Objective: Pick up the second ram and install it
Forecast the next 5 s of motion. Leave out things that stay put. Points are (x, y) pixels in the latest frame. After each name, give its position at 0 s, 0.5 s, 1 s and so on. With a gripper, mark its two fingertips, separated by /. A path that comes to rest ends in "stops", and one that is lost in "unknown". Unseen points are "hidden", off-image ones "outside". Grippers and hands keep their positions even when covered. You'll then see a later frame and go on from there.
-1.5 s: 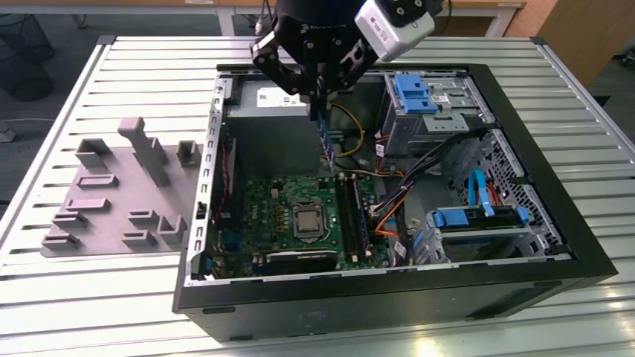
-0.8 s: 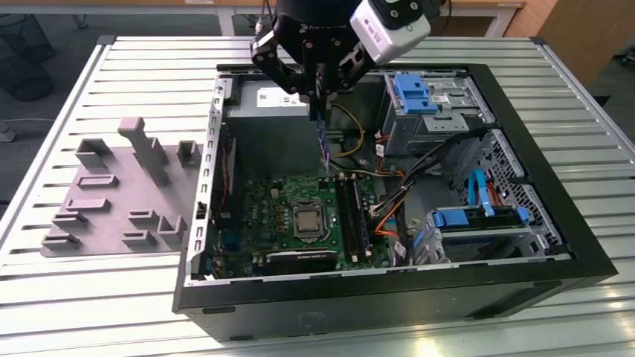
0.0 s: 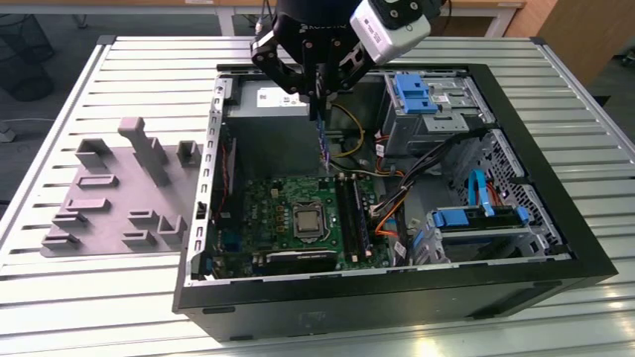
blue RAM stick: (322, 139) (323, 140) (324, 140) (327, 142) (331, 144) (332, 146) (332, 146) (333, 146) stops
gripper: (317, 119)/(314, 120) (317, 119)/(314, 120) (319, 121)/(316, 121) (321, 122)/(318, 122) (327, 126)/(324, 126) (328, 127)/(325, 128) (328, 128)/(325, 128) (328, 128)/(325, 128) (329, 129)/(325, 129) stops

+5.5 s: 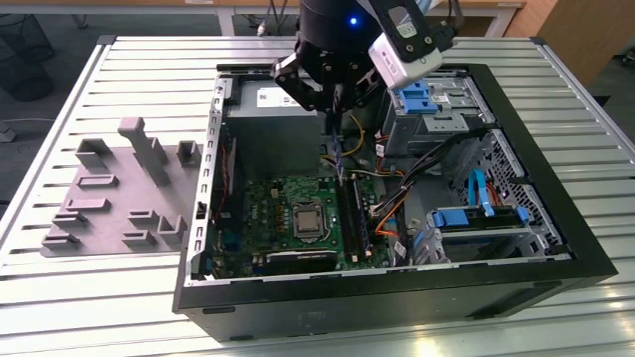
blue RAM stick: (336, 152) (339, 155) (342, 159) (343, 161) (343, 164) (343, 167) (343, 168) (343, 168) (344, 169) stops
gripper: (332, 133)/(329, 133) (335, 136)/(332, 136) (337, 140)/(334, 140) (338, 143)/(335, 143) (338, 146)/(335, 146) (339, 149)/(335, 149) (339, 149)/(335, 149) (338, 149)/(335, 149) (339, 150)/(336, 151) (341, 153)/(338, 153) (342, 156)/(339, 156)

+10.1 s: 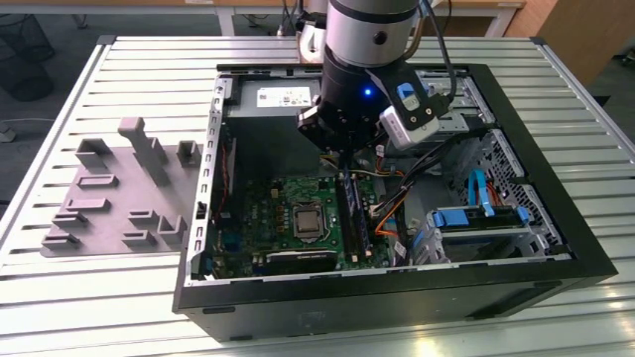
blue RAM stick: (348, 183) (348, 184) (348, 185) (347, 186) (347, 187) (347, 188) (347, 189) (347, 192) (346, 194) stops
gripper: (344, 167)/(341, 167) (343, 167)/(340, 167) (343, 169)/(340, 169) (343, 169)/(340, 170) (343, 170)/(340, 170) (343, 170)/(340, 170) (343, 172)/(340, 172) (343, 176)/(340, 176) (343, 179)/(340, 179) stops

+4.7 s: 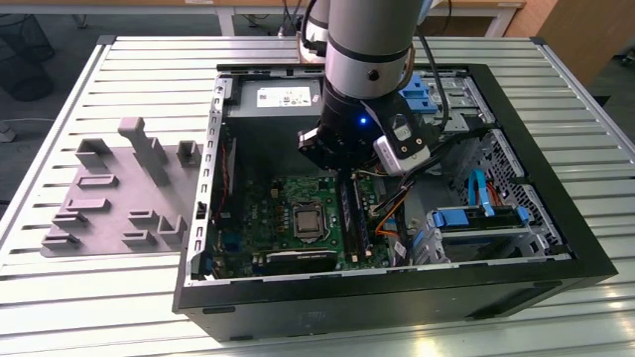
blue RAM stick: (345, 196) (347, 197) (347, 199) (347, 202) (346, 203) (346, 204) (346, 205) (347, 206) stops
gripper: (342, 183)/(339, 183) (343, 183)/(340, 183) (344, 186)/(341, 186) (343, 189)/(341, 189) (343, 191)/(340, 191) (343, 191)/(340, 192) (343, 194)/(341, 194) (344, 198)/(341, 198) stops

